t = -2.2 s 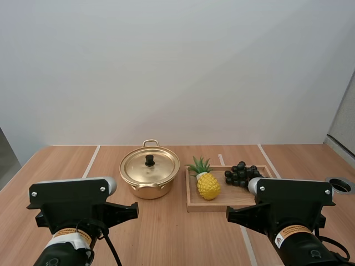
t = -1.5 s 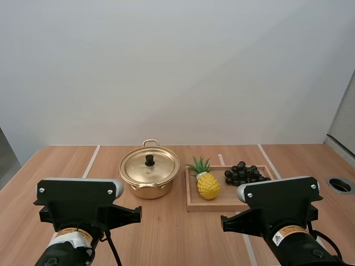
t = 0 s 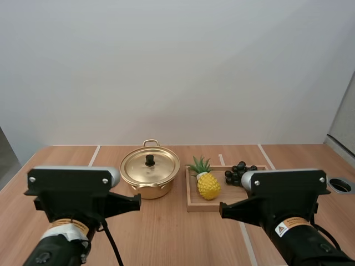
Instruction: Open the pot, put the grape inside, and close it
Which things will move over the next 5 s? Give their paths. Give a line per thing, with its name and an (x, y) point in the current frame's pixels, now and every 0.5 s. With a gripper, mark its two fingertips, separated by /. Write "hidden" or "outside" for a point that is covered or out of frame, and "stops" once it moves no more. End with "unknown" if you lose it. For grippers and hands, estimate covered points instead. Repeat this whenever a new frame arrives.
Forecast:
robot's left gripper: (102, 173)/(102, 173) (58, 87)/(58, 87) (61, 57)/(61, 57) (88, 48)/(88, 48) (94, 42)/(104, 45) (84, 40)/(123, 51) (128, 102)/(152, 113) (147, 118)/(165, 132) (145, 138)/(159, 153) (148, 145)/(160, 161) (146, 148)/(161, 161)
robot's right gripper: (250, 184)/(250, 184) (282, 88)/(282, 88) (283, 57)/(283, 57) (271, 55)/(271, 55) (273, 56)/(279, 55) (256, 57)/(297, 50) (256, 57)/(297, 49) (256, 65)/(296, 57) (257, 66)/(298, 57) (257, 67)/(298, 58) (254, 74)/(293, 66)

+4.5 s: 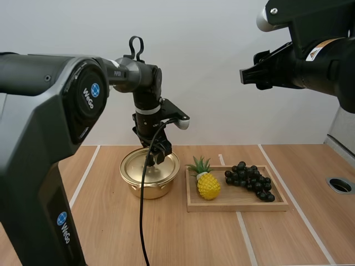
gold pot lid with black knob: (150, 165) (150, 165) (150, 165) (149, 165) (148, 163) (142, 123) (126, 23) hidden hidden hidden hidden
robot's left gripper: (148, 145)/(160, 161) (146, 148)/(161, 161) (147, 152)/(161, 164) (147, 154)/(161, 166) (149, 157)/(154, 162) (148, 143)/(154, 148) (123, 11)/(134, 17) outside outside outside outside
robot's right gripper: (257, 67)/(298, 58) (254, 74)/(293, 66) (254, 74)/(293, 66) (254, 74)/(293, 66) (254, 74)/(293, 66) (254, 74)/(293, 66) (254, 81)/(293, 72) (249, 119)/(281, 109) (243, 164)/(262, 148) (254, 173)/(267, 158) (253, 177)/(263, 162)

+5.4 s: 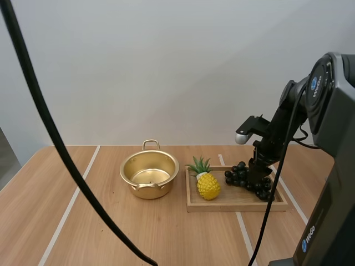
bunch of dark grapes: (249, 180) (249, 180) (249, 179) (248, 182) (247, 150) (247, 95) (192, 99) (148, 110) (144, 147) (145, 159) (146, 170)
robot's right gripper: (251, 183)/(260, 169) (245, 190)/(255, 178) (242, 191)/(251, 179) (245, 187)/(248, 183) (251, 163)/(254, 158) (248, 89)/(253, 85) (202, 61)/(207, 58) (143, 108)/(147, 105) (143, 139)/(146, 136) (146, 154)/(148, 152) (153, 170)/(155, 168)

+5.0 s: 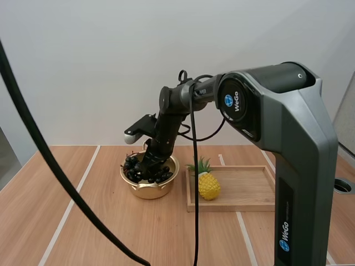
gold pot lid with black knob: hidden hidden hidden hidden hidden hidden hidden hidden (105, 14) (131, 76) (138, 118)
robot's left gripper: outside outside outside outside outside outside outside outside outside (128, 70)/(136, 76) (139, 109)/(145, 115)
robot's right gripper: (153, 170)/(155, 168) (161, 169)/(163, 168) (161, 173)/(162, 172) (155, 183)/(167, 172) (153, 166)/(168, 153) (160, 99)/(182, 85) outside outside outside outside outside

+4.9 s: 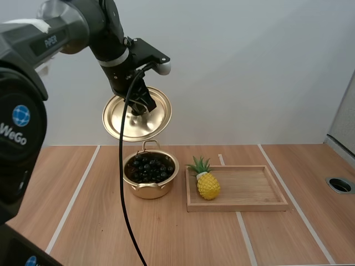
gold pot lid with black knob: (137, 114) (141, 137) (145, 154) (147, 158) (151, 158) (149, 161) (147, 164) stops
robot's left gripper: (137, 103)/(143, 109) (143, 132)/(148, 137) (147, 147)/(152, 152) (148, 150)/(152, 155) (152, 150)/(156, 155) (148, 154)/(152, 159) (148, 156)/(152, 161) (150, 157)/(154, 162) (150, 159)/(154, 164) (143, 155)/(155, 168) (132, 60)/(152, 77)

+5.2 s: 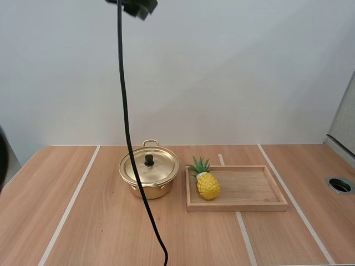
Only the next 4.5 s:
robot's left gripper: outside/(144, 17) outside outside outside outside (42, 58)/(42, 58) (97, 151)/(98, 151) (105, 179)/(105, 179) (101, 189)/(101, 189) (101, 189)/(101, 189)
robot's right gripper: outside outside outside outside outside (332, 59)/(332, 59) (273, 156)/(273, 156) (266, 182)/(266, 182) (267, 191)/(267, 191) (266, 195)/(266, 195)

